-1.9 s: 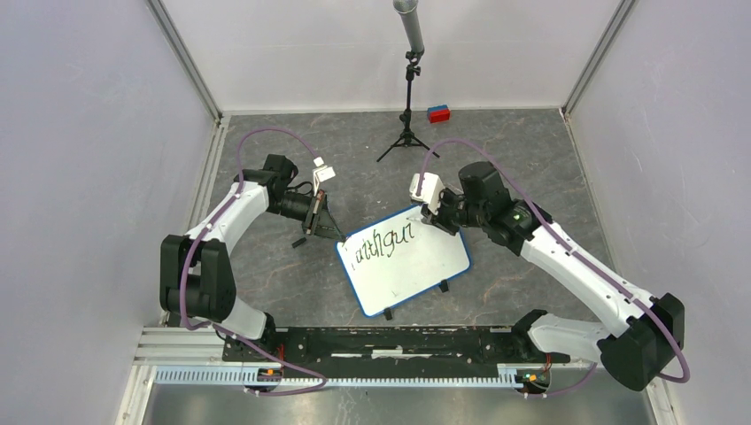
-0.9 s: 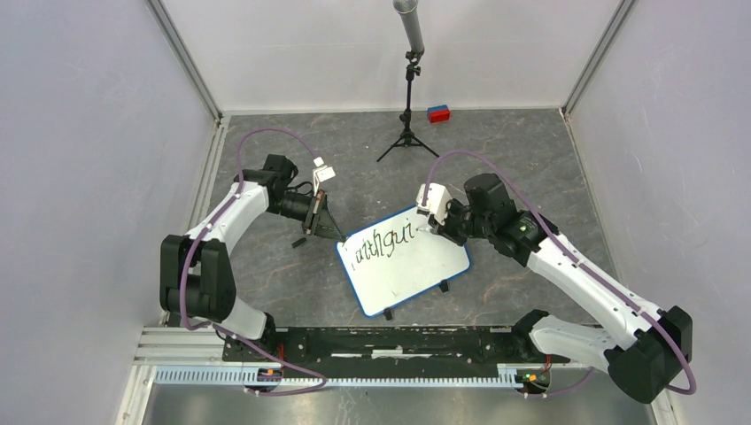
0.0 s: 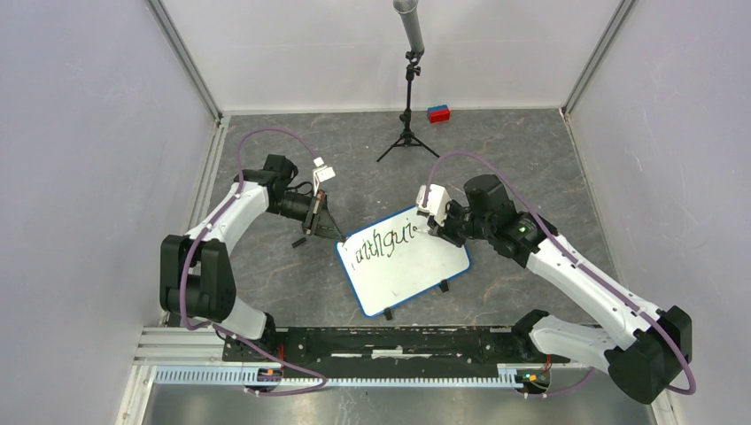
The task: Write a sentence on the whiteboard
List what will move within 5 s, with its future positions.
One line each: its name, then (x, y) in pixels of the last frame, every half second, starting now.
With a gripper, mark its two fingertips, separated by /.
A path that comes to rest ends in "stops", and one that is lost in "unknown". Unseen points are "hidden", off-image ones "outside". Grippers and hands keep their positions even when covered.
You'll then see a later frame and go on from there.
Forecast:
white marker pen: (432, 232) (433, 233) (434, 226) (434, 216) (435, 217) (438, 225) stops
robot's right gripper: (431, 229)/(431, 227) (432, 230)/(432, 228) (434, 224)/(434, 222) (434, 210)/(435, 208) (434, 221)/(435, 219) (437, 231)/(438, 228) (437, 226)/(438, 224) (439, 222)/(440, 220) (442, 217)/(443, 215) (437, 219)/(438, 217) (441, 226)/(442, 224)

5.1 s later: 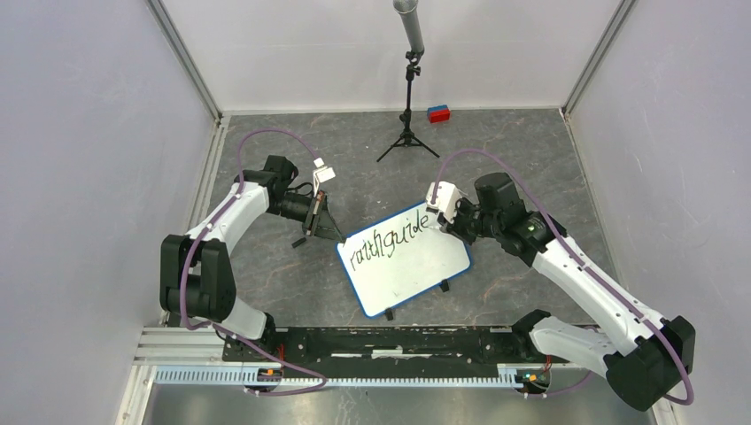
white marker pen: (444, 228) (452, 222) (453, 216) (451, 213) (449, 215) (451, 221) (446, 233) (428, 255) (411, 276) (406, 283) (399, 293)
robot's right gripper: (442, 226)/(443, 224) (450, 220)/(450, 218) (450, 215)/(451, 213) (448, 211)/(449, 209) (445, 214)/(446, 212) (451, 217)/(452, 215) (444, 231)/(445, 229) (422, 256)/(423, 254) (409, 276)/(409, 274) (404, 283)/(404, 281) (398, 292)/(398, 289)

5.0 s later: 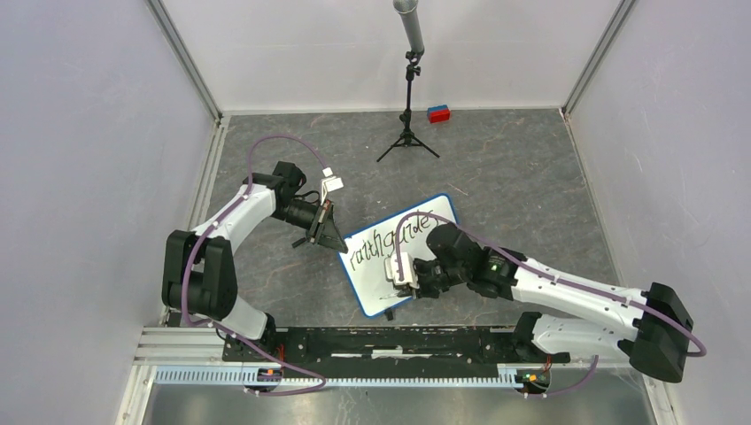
white marker pen: (398, 294) (389, 293) (385, 292) (383, 293) (384, 290) stops
robot's right gripper: (397, 293)/(397, 291) (386, 291)/(385, 288) (380, 286)/(380, 284) (380, 285)/(380, 283) (382, 279)/(382, 277) (387, 286)/(387, 284) (383, 282)/(383, 279) (382, 278)/(382, 276) (386, 285)/(386, 282) (387, 273)/(387, 271) (389, 282)/(389, 280)

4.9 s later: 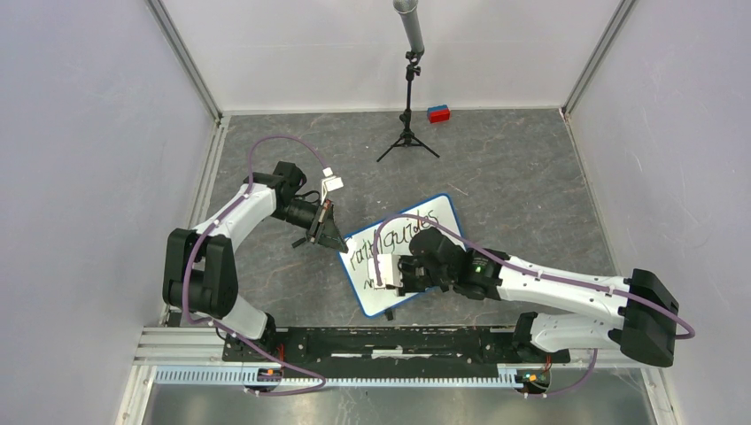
white marker pen: (388, 286) (380, 303) (383, 299) (386, 294) (387, 294) (385, 300) (388, 293) (392, 283) stops
robot's right gripper: (388, 279)/(388, 277) (386, 297)/(385, 295) (382, 283)/(382, 280) (390, 284)/(390, 282) (390, 281)/(390, 279) (389, 292)/(389, 290) (392, 281)/(392, 279) (392, 278)/(391, 276) (394, 282)/(394, 280) (395, 277)/(395, 275) (394, 275)/(394, 273)

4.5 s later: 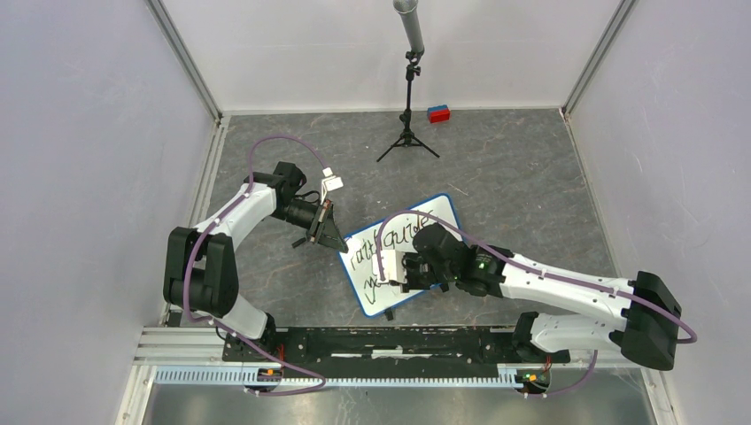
white marker pen: (392, 282) (394, 283) (396, 284) (398, 285) (401, 279) (402, 277) (404, 276) (405, 276) (407, 280) (408, 282) (408, 275)
robot's right gripper: (395, 276)/(395, 274) (394, 275)/(394, 273) (396, 273)/(396, 271) (400, 280)/(400, 278) (405, 274)/(405, 272) (404, 268)/(404, 266) (409, 279)/(408, 277) (407, 269)/(407, 266) (408, 268)/(408, 266) (413, 278)/(413, 276) (412, 264)/(412, 262)

